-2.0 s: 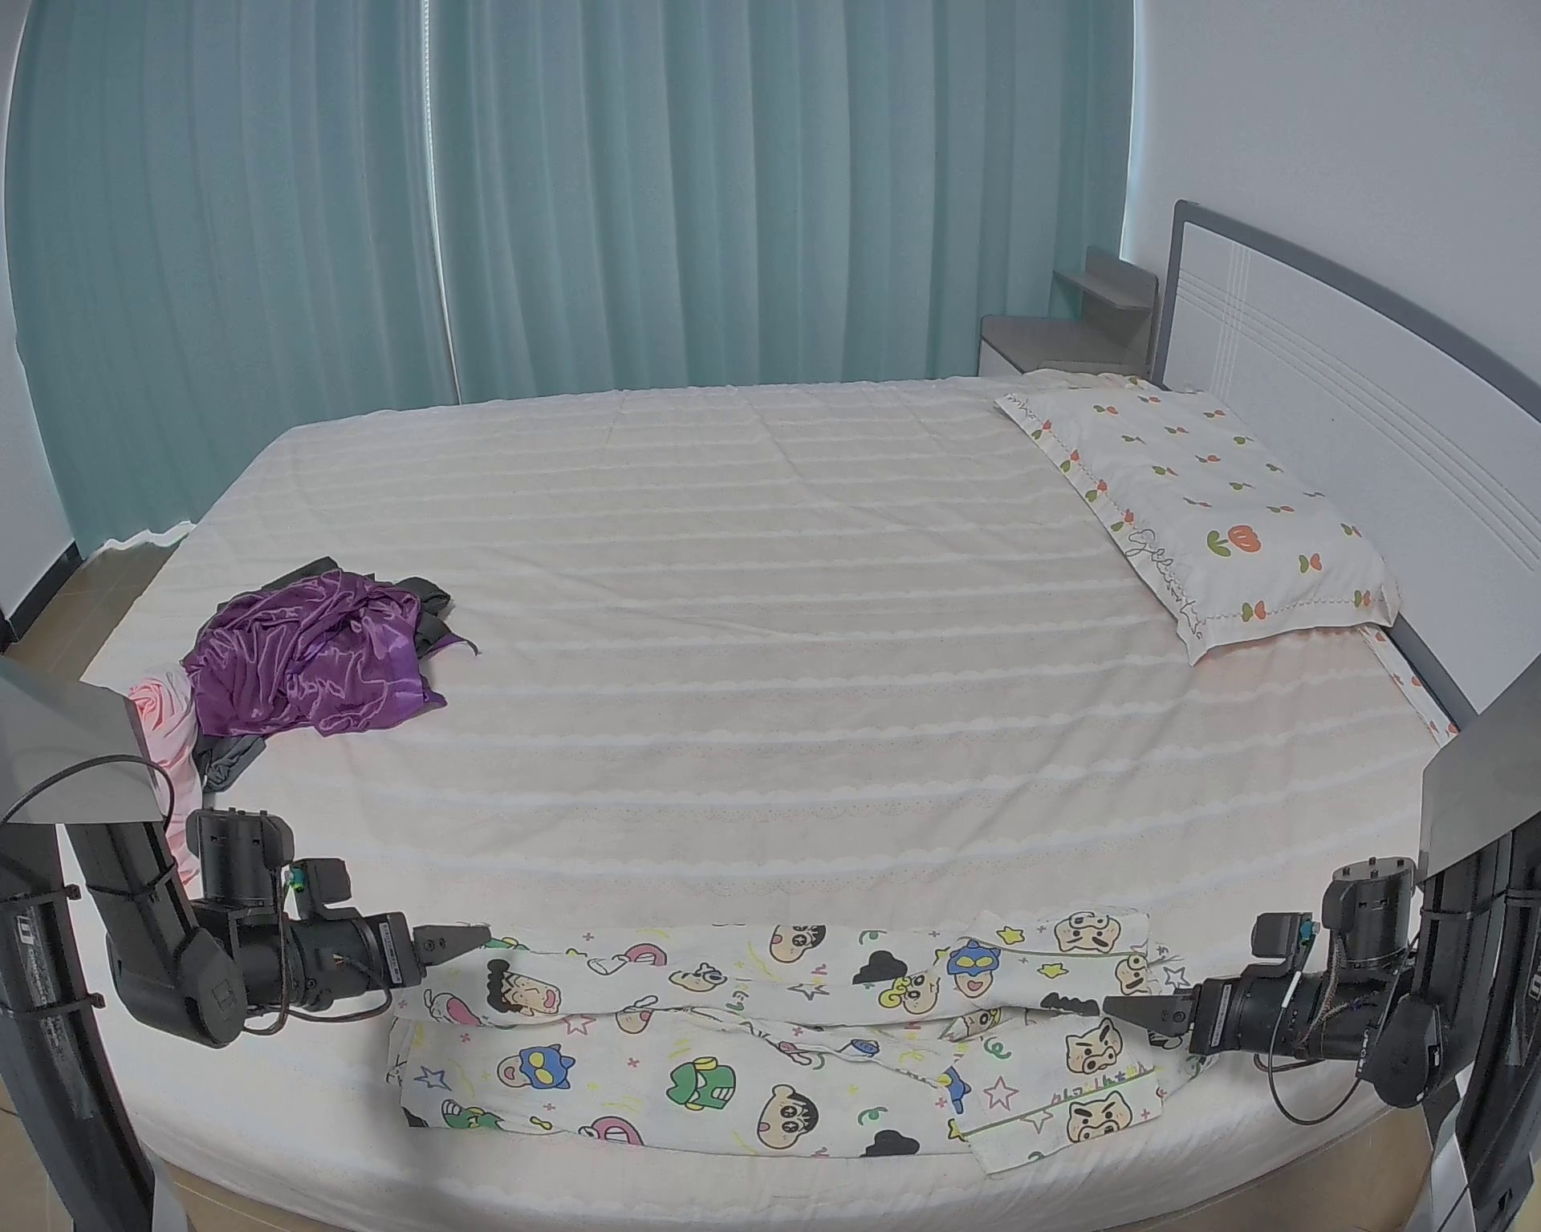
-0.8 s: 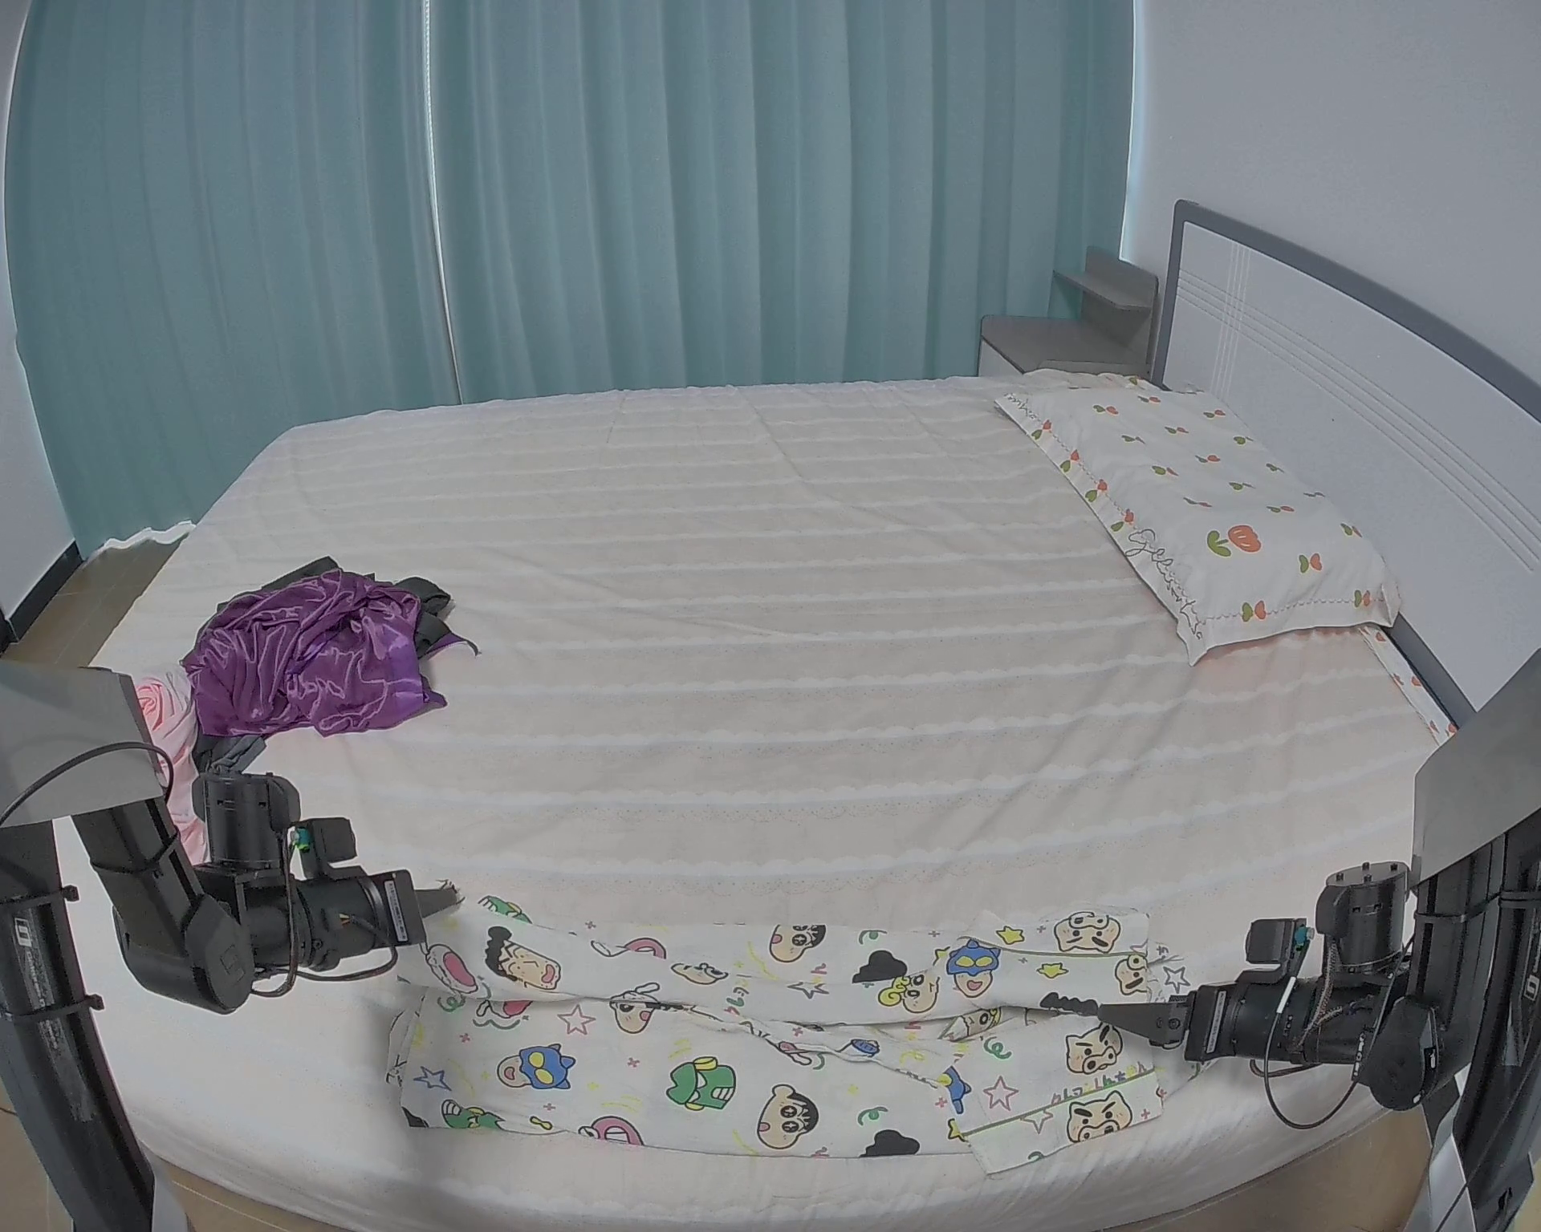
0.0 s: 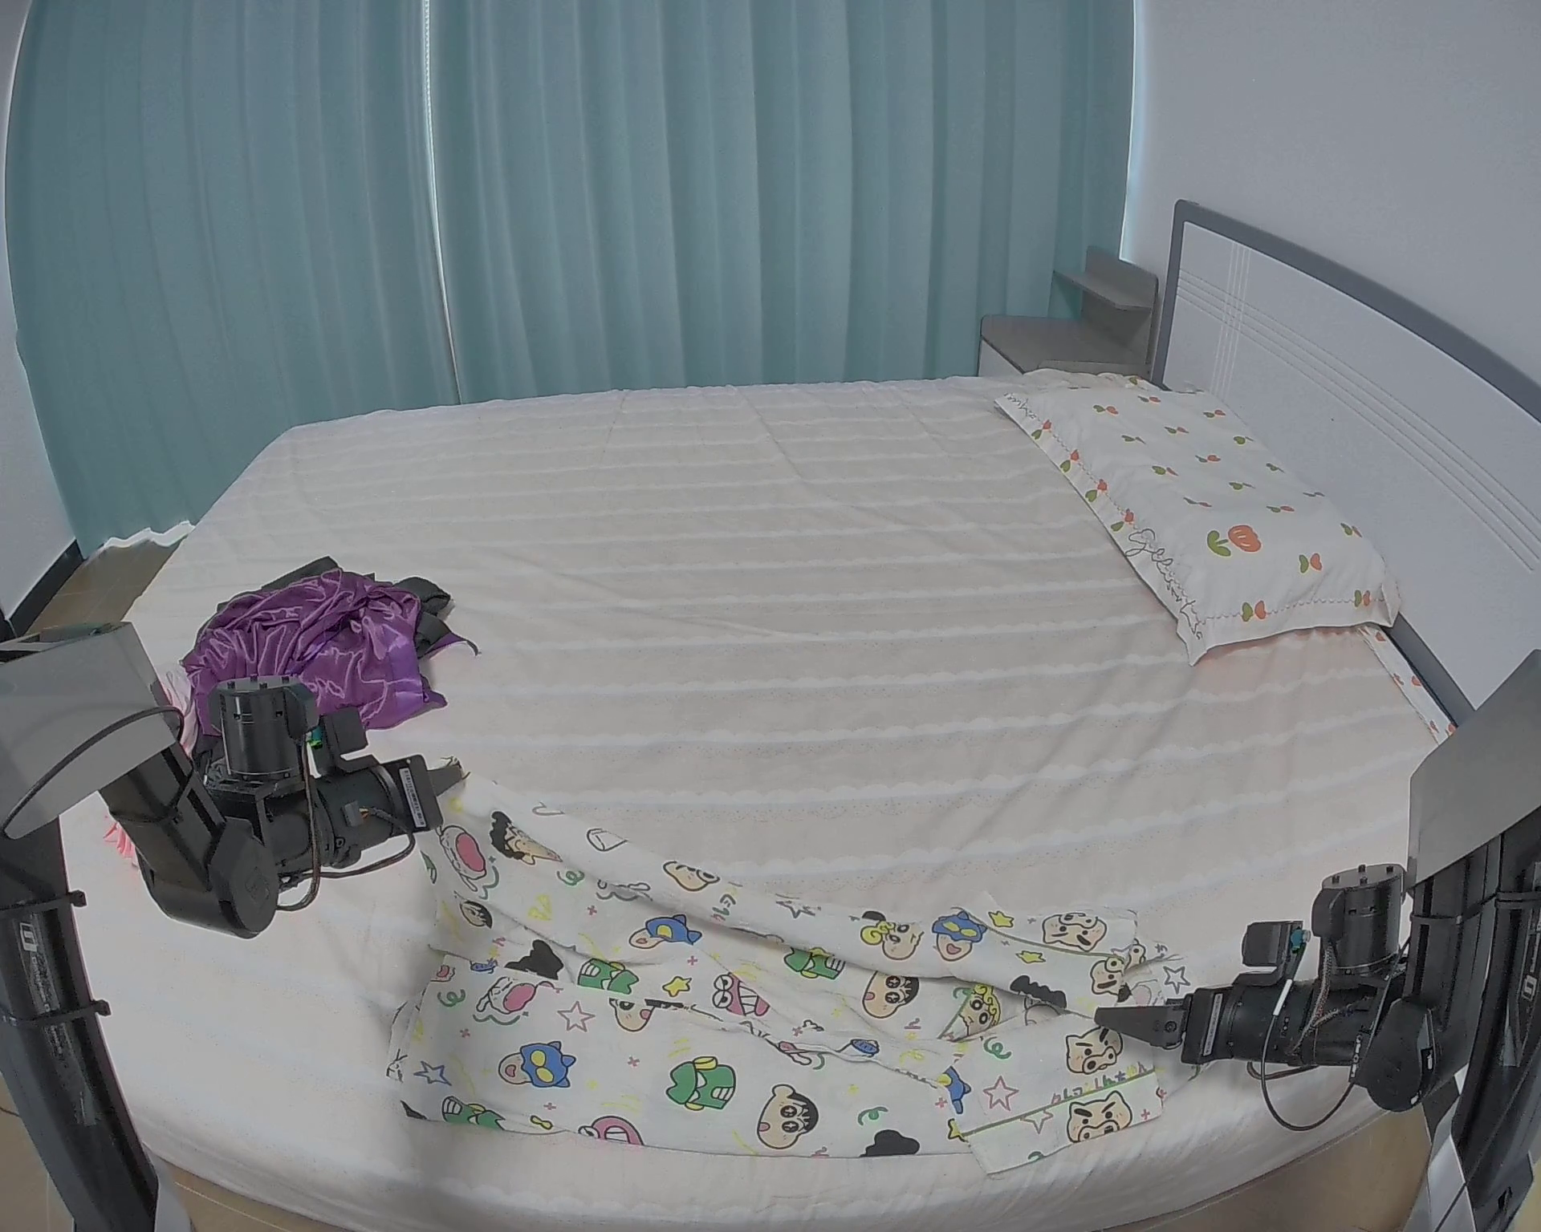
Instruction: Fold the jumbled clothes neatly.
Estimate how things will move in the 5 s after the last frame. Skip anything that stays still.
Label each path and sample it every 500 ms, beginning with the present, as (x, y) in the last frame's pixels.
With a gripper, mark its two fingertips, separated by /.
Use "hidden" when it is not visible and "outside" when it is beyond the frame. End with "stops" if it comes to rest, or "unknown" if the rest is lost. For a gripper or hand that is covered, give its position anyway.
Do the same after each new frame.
robot's left gripper: (456, 772)/(460, 771) (466, 788)/(470, 787) (460, 807)/(463, 806) (460, 809)/(463, 808) (460, 812)/(464, 811) (454, 797)/(458, 797) stops
robot's right gripper: (1100, 1014)/(1168, 1006) (1099, 1011)/(1166, 1009) (1068, 930)/(1135, 950) (1038, 967)/(1111, 983) (1037, 948)/(1062, 954) (1080, 902)/(1083, 905) (1098, 899)/(1101, 902) (1064, 896)/(1116, 942) (1043, 906)/(1099, 955) (1031, 884)/(1080, 932) (1062, 923)/(1064, 926)

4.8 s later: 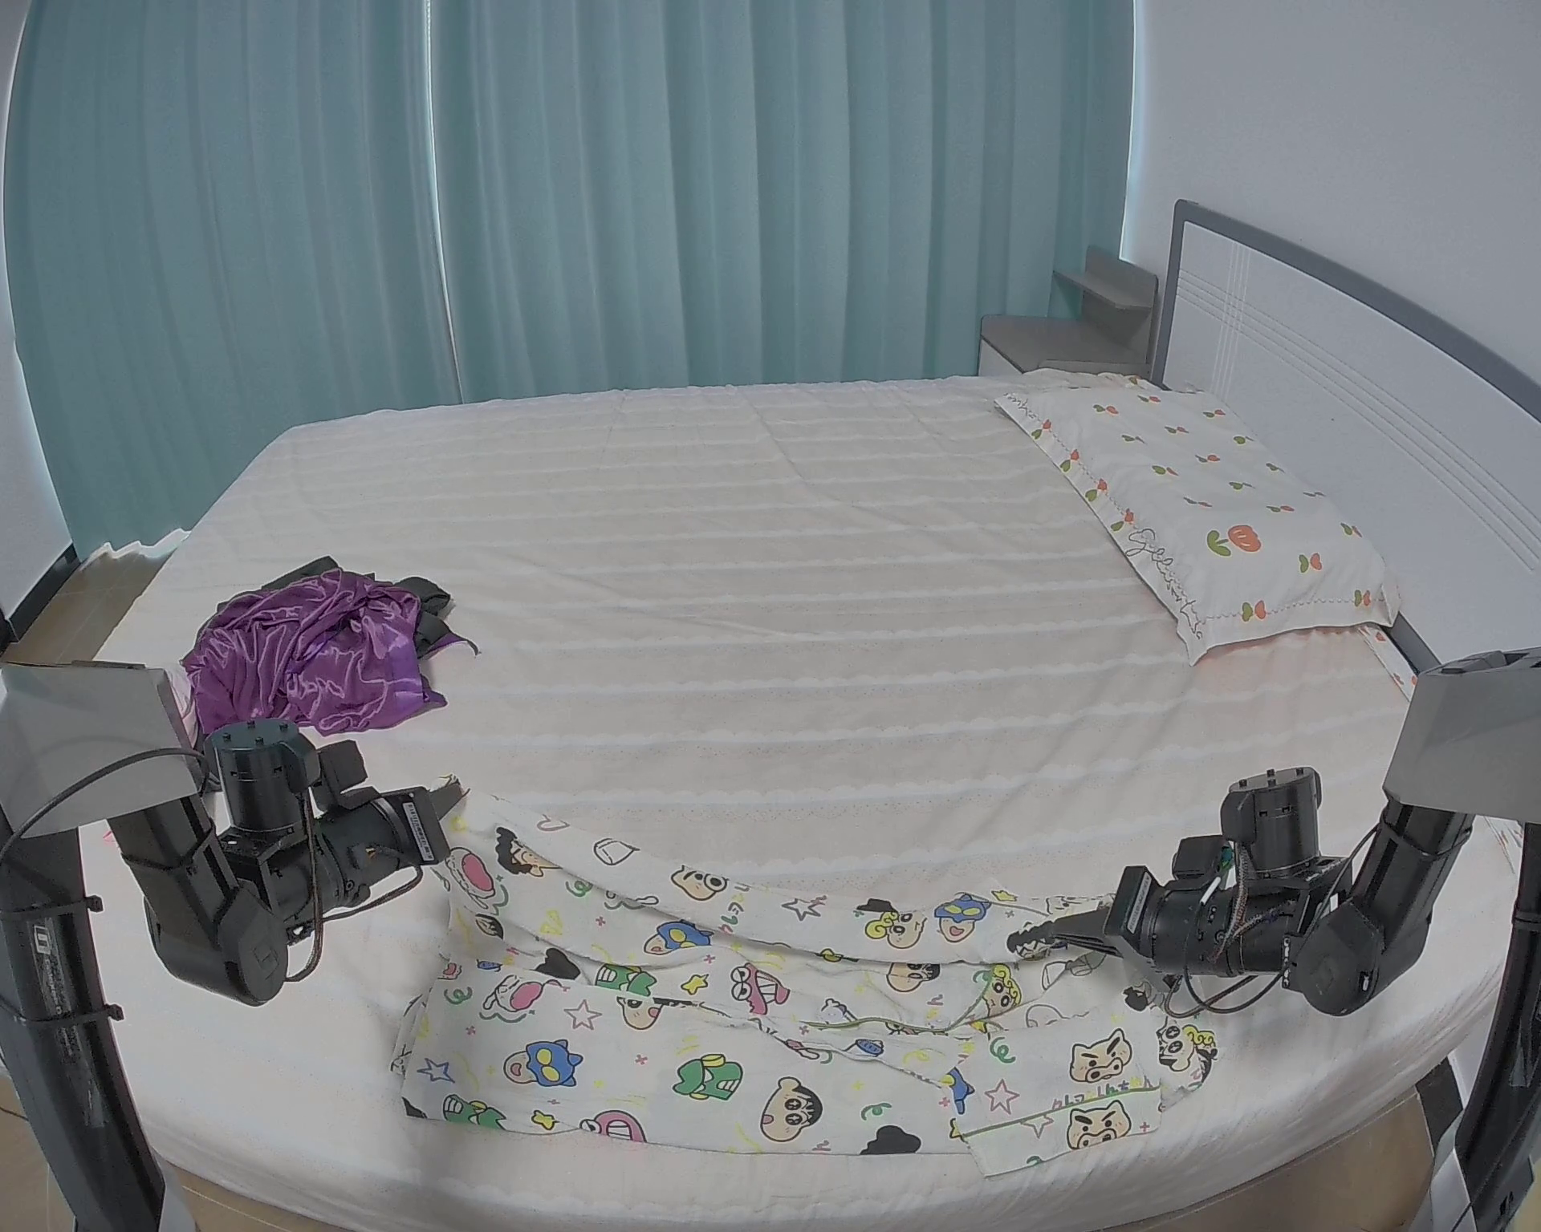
white cartoon-print shirt: (770, 1001) (770, 996) (770, 994) (772, 1003) (775, 1006) (776, 1005) (777, 1004) (787, 1000) (793, 1004) (796, 996) (797, 971)
robot's left gripper: (450, 792)/(454, 792) (442, 786)/(446, 786) (439, 782)/(443, 781) (448, 803)/(452, 803) (453, 812)/(457, 812) (453, 814)/(457, 814) (453, 814)/(457, 813) (447, 820)/(451, 819) (438, 844)/(442, 844) (447, 791)/(452, 791) (477, 748)/(482, 747)
robot's right gripper: (1056, 926)/(1059, 929) (1095, 898)/(1097, 901) (1123, 899)/(1125, 902) (1104, 920)/(1173, 937) (1077, 911)/(1152, 908) (1052, 896)/(1121, 897) (1092, 892)/(1096, 892) (1136, 846)/(1139, 846) (1172, 852)/(1175, 853) (1173, 831)/(1175, 831) (1167, 753)/(1169, 754)

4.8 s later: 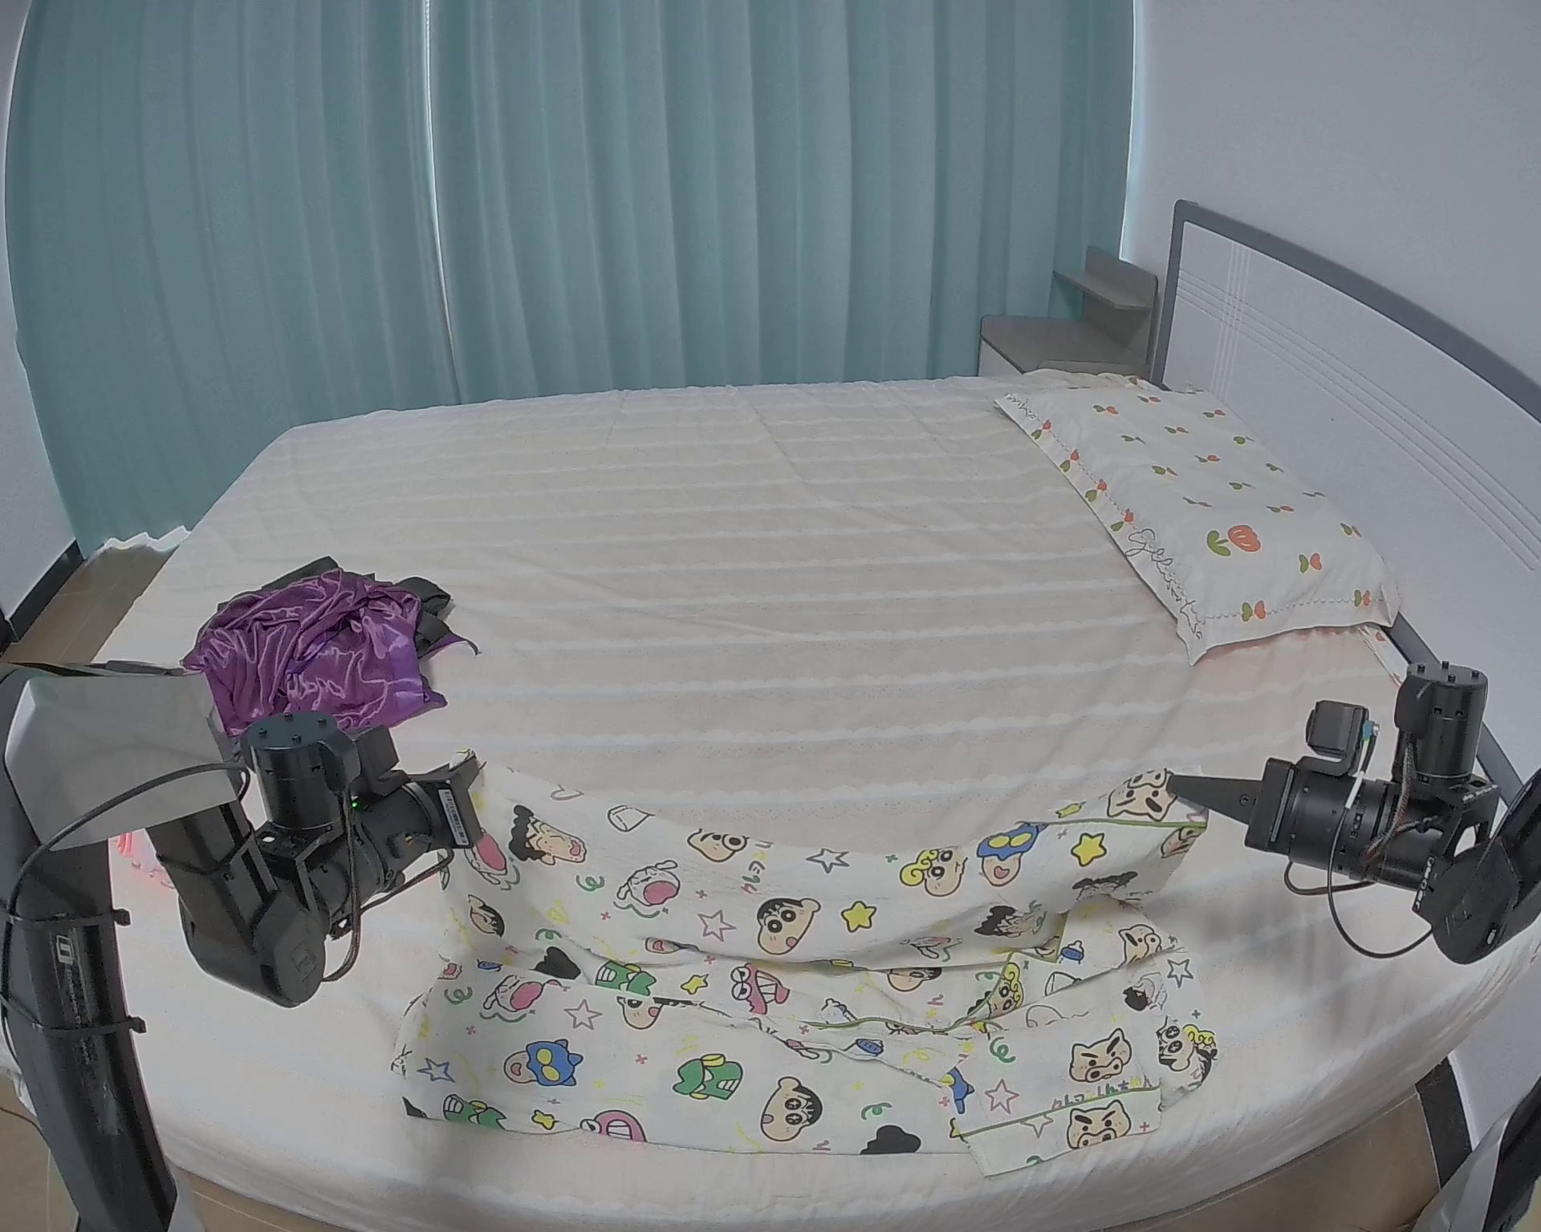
white cartoon-print shirt: (797, 977) (797, 963) (797, 963) (796, 984) (797, 1011) (807, 1035) stops
robot's left gripper: (468, 764)/(472, 763) (483, 727)/(486, 726) (484, 746)/(488, 745) (474, 808)/(478, 808) (455, 850)/(459, 849) (466, 923)/(470, 923) (429, 963)/(513, 953) (408, 955)/(460, 896) (401, 936)/(448, 873) stops
robot's right gripper: (1172, 775)/(1174, 776) (1160, 750)/(1163, 751) (1166, 753)/(1168, 754) (1182, 818)/(1184, 819) (1181, 886)/(1183, 886) (1159, 949)/(1161, 949) (1123, 942)/(1177, 941) (1080, 868)/(1142, 863) (1002, 926)/(1069, 913) (1024, 942)/(1030, 940) (1032, 934)/(1035, 933)

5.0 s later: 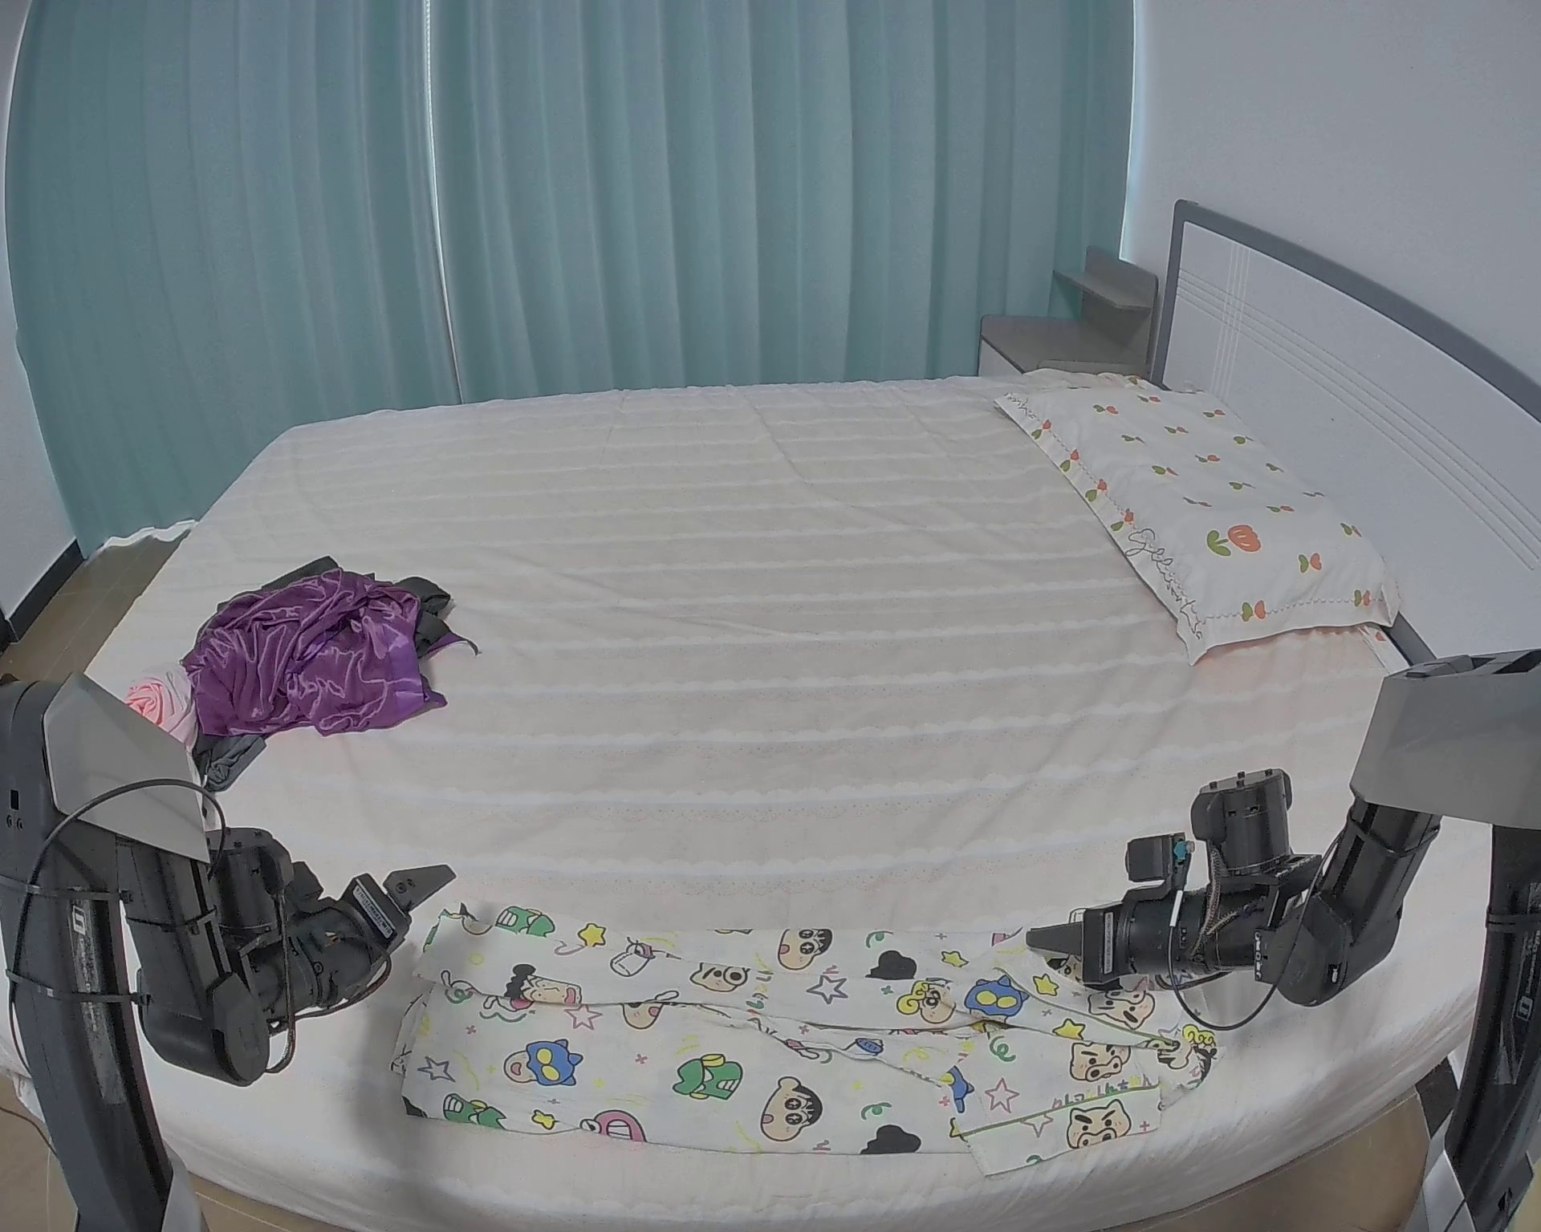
robot's left gripper: (400, 937)/(448, 875) (400, 935)/(447, 873) (399, 935)/(447, 873) (399, 935)/(447, 873) (399, 935)/(447, 873) (399, 937)/(447, 875) (400, 937)/(448, 875) (400, 937)/(448, 876) (407, 968)/(462, 918) (393, 1020)/(452, 977) (416, 962)/(492, 932)
robot's right gripper: (1032, 934)/(1035, 933) (1012, 943)/(1071, 930) (995, 966)/(1058, 950) (1022, 966)/(1026, 965) (994, 948)/(998, 947) (987, 908)/(991, 906) (950, 900)/(1034, 868) (1023, 876)/(1105, 879) (1118, 861)/(1183, 897) (1142, 866)/(1201, 907) (1145, 871)/(1200, 912)

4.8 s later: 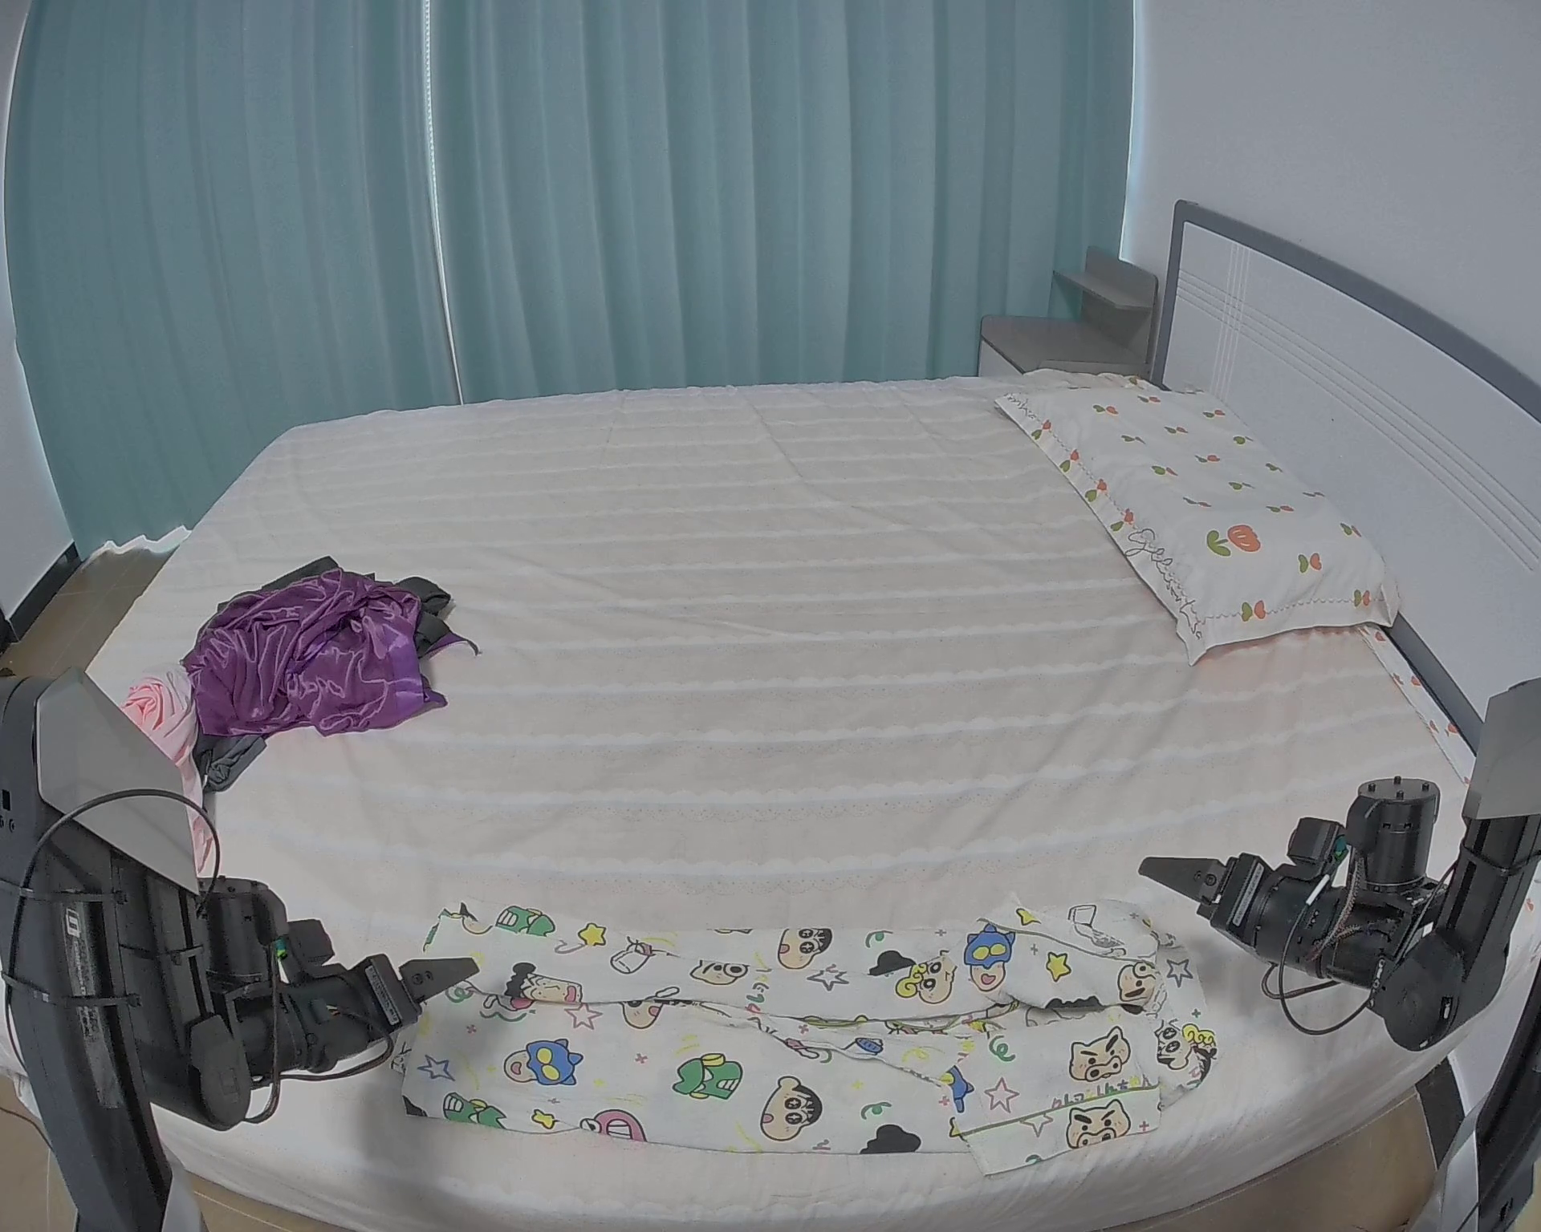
white cartoon-print shirt: (804, 1032) (804, 1032) (804, 1032) (800, 1031) (758, 1023) (606, 993) (433, 952) (405, 946) (491, 960) (526, 979) (544, 987)
robot's left gripper: (407, 1001)/(473, 962) (421, 966)/(506, 955) (438, 977)/(509, 974) (467, 964)/(473, 964) (390, 927)/(395, 926) (242, 857)/(246, 855) (71, 774)/(74, 771) (159, 746)/(164, 743) (411, 777)/(418, 775) (592, 843)/(601, 841) (586, 893)/(713, 847)
robot's right gripper: (1145, 867)/(1200, 908) (1138, 883)/(1195, 922) (1135, 876)/(1192, 911) (1130, 902)/(1187, 937) (1130, 903)/(1187, 938) stops

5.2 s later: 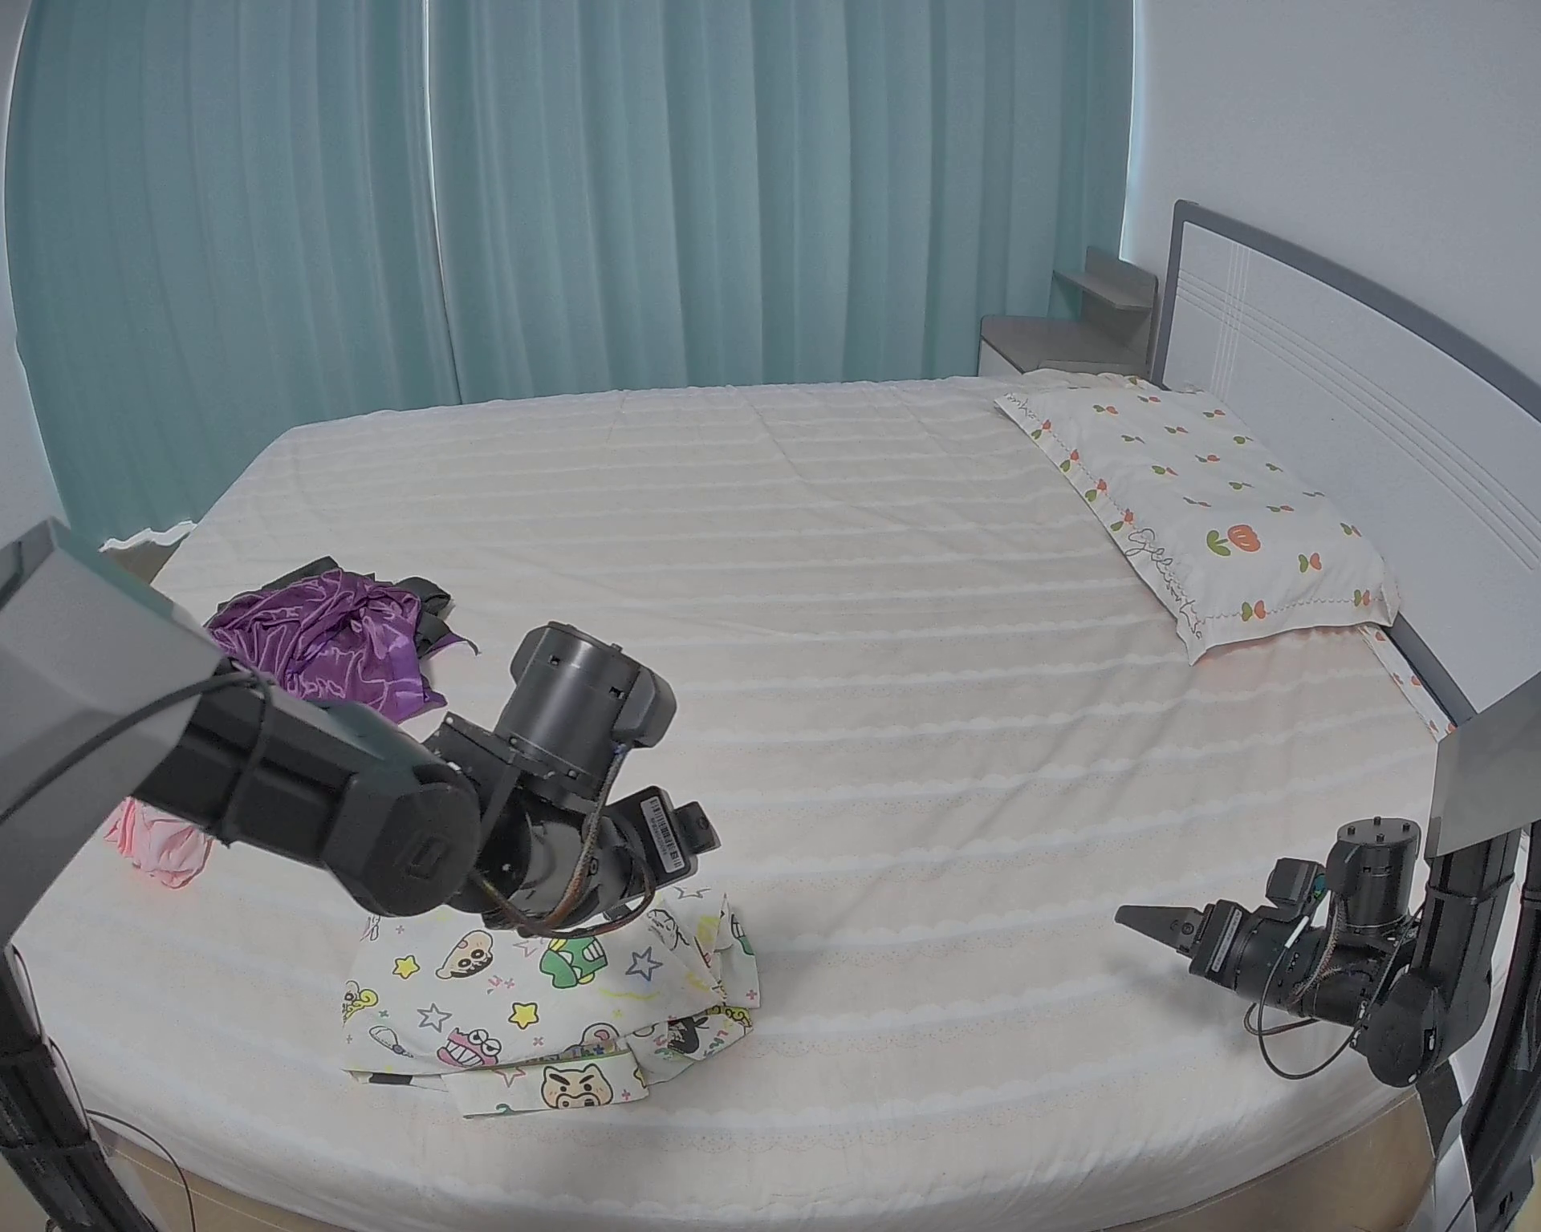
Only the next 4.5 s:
white cartoon-print shirt: (547, 987) (554, 950) (610, 949) (667, 948) (749, 957) (783, 965) stops
robot's left gripper: (570, 901)/(698, 847) (521, 911)/(628, 833) (464, 882)/(538, 788) (449, 886)/(511, 789) (443, 898)/(498, 800) (448, 911)/(505, 815) (449, 915)/(506, 820) (450, 917)/(508, 822) (452, 921)/(511, 827) (463, 934)/(525, 842)
robot's right gripper: (1122, 913)/(1181, 945) (1114, 922)/(1175, 951) (1096, 911)/(1161, 936) (966, 838)/(1045, 856) (846, 880)/(936, 885) (856, 882)/(945, 884) (908, 920)/(913, 920) (959, 972)/(964, 971) (993, 1048)/(997, 1047) (1003, 1090)/(1007, 1089)

